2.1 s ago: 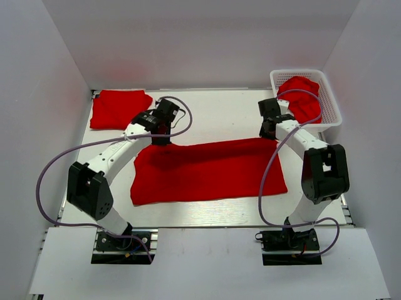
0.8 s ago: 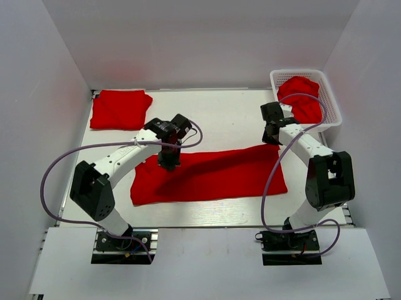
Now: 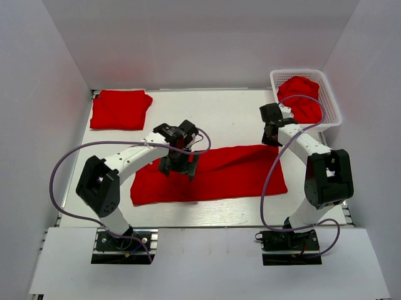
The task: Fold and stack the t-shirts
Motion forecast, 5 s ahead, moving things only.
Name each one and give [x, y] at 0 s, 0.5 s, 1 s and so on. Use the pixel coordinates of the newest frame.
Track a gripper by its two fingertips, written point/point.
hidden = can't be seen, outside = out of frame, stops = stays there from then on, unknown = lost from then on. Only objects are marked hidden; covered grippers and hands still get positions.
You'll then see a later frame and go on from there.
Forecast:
red t-shirt: [209, 176] [209, 176] [209, 176] [209, 176] [209, 175] [210, 168] [211, 154] [209, 153] [209, 153] [209, 153] [210, 149]
robot's left gripper: [169, 176]/[190, 180] [160, 166]/[181, 167] [154, 163]/[174, 160] [156, 158]/[175, 155] [161, 158]/[178, 153] [163, 149]/[179, 143] [194, 110]/[207, 107] [215, 106]/[226, 104] [195, 79]/[211, 79] [191, 106]/[206, 107] [196, 106]/[211, 107]
robot's right gripper: [273, 144]/[273, 144] [274, 151]/[274, 151] [270, 153]/[284, 158] [248, 141]/[266, 144] [238, 150]/[254, 153] [256, 144]/[272, 151] [240, 159]/[256, 162] [218, 186]/[230, 180] [215, 159]/[230, 156] [216, 171]/[231, 168] [215, 167]/[231, 164]

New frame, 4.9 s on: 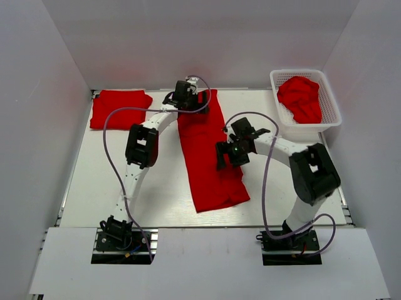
red t-shirt: [210, 152] [209, 141] [208, 141] [207, 141] [207, 141] [207, 141] [207, 141] [207, 142] [208, 146] [207, 140] [207, 133]
robot's left gripper: [194, 109]/[209, 110] [197, 98]/[211, 96] [189, 93]/[203, 89] [191, 82]/[206, 79] [171, 107]/[190, 105] [168, 196]/[187, 195] [178, 196]/[193, 197] [190, 192]/[190, 192] [183, 201]/[183, 201] [190, 181]/[190, 181] [187, 159]/[187, 159]
robot's right gripper: [217, 169]/[233, 166] [205, 148]/[220, 148] [214, 163]/[230, 165] [217, 142]/[234, 144] [240, 165]/[259, 168] [233, 186]/[249, 187] [232, 189]/[241, 190] [233, 191]/[233, 191] [235, 198]/[235, 198] [235, 183]/[235, 183] [233, 161]/[233, 161]

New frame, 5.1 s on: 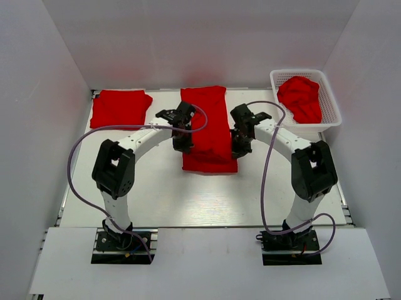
robot's left gripper: [188, 153]/[188, 153] [185, 142]/[185, 142] [185, 132]/[185, 132] [186, 131]/[186, 131] [181, 129]/[188, 129] [170, 132]/[188, 130] [158, 158]/[177, 155] [154, 163]/[173, 160] stops
robot's right gripper: [233, 158]/[233, 158] [231, 142]/[231, 142] [232, 136]/[232, 136] [231, 133]/[231, 133] [230, 133]/[231, 133] [223, 131]/[239, 132] [208, 146]/[222, 142] [203, 145]/[217, 140] [200, 120]/[215, 115] [201, 116]/[217, 111] [178, 150]/[189, 141]

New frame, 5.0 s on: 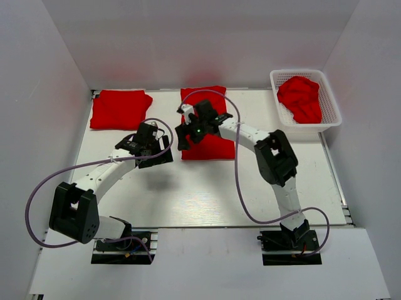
red t-shirt: [206, 124] [206, 124] [206, 124] [206, 124] [206, 124] [206, 124] [202, 135] [203, 140] [199, 136] [198, 137] [195, 129]
robot's left gripper: [152, 164]/[171, 160] [151, 165]/[170, 161] [153, 159]/[173, 156] [164, 153]/[182, 151] [170, 153]/[186, 152] [184, 154]/[187, 154] [182, 166]/[182, 166] [181, 164]/[181, 164] [177, 133]/[177, 133] [173, 126]/[173, 126] [173, 111]/[173, 111]
robot's right gripper: [179, 148]/[190, 139] [176, 133]/[190, 126] [186, 118]/[201, 113] [220, 137]/[238, 137] [228, 153]/[243, 156] [231, 157]/[231, 157] [233, 161]/[233, 161] [237, 160]/[237, 160] [233, 134]/[233, 134] [227, 132]/[227, 132] [223, 116]/[223, 116]

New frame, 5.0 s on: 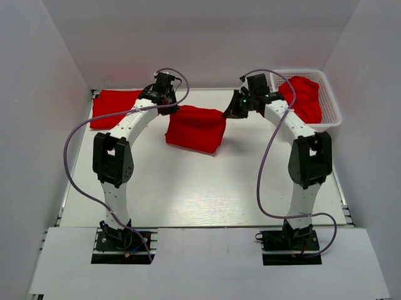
red t-shirt: [195, 129] [194, 124] [194, 125] [194, 125] [193, 121] [192, 121] [192, 121] [192, 121] [192, 119] [191, 119] [189, 118]
robot's left gripper: [173, 111]/[173, 111] [171, 106]/[178, 104] [164, 98]/[181, 94] [186, 107]/[199, 109] [183, 108]/[196, 109] [178, 102]/[194, 102] [166, 90]/[184, 91] [166, 116]/[183, 118] [165, 115]/[182, 117] [164, 114]/[180, 114] [170, 115]/[177, 115]
robot's right gripper: [223, 116]/[223, 116] [219, 108]/[222, 109] [215, 100]/[228, 101] [206, 114]/[219, 114] [204, 115]/[215, 116] [205, 107]/[217, 107] [221, 110]/[236, 109] [232, 113]/[249, 111] [234, 121]/[251, 120] [233, 122]/[250, 121] [231, 125]/[248, 123]

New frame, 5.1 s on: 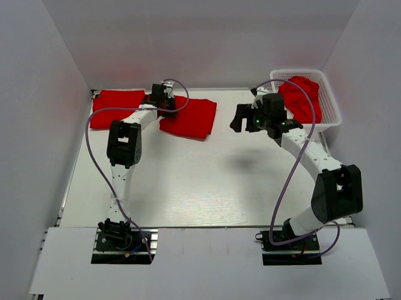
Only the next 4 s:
red t-shirt: [189, 118] [185, 119] [171, 117] [155, 113] [140, 105] [131, 104] [125, 105] [123, 108] [122, 110]
robot's left gripper: [174, 115]/[176, 115] [172, 115]/[172, 115] [158, 103]/[158, 103] [144, 94]/[144, 94] [137, 82]/[137, 82] [125, 81]/[125, 81] [112, 88]/[112, 88] [95, 89]/[115, 92] [93, 86]/[114, 86]
robot's right gripper: [231, 125]/[248, 123] [233, 124]/[250, 122] [238, 123]/[256, 122] [238, 123]/[256, 122] [236, 120]/[254, 118] [234, 116]/[252, 115] stops

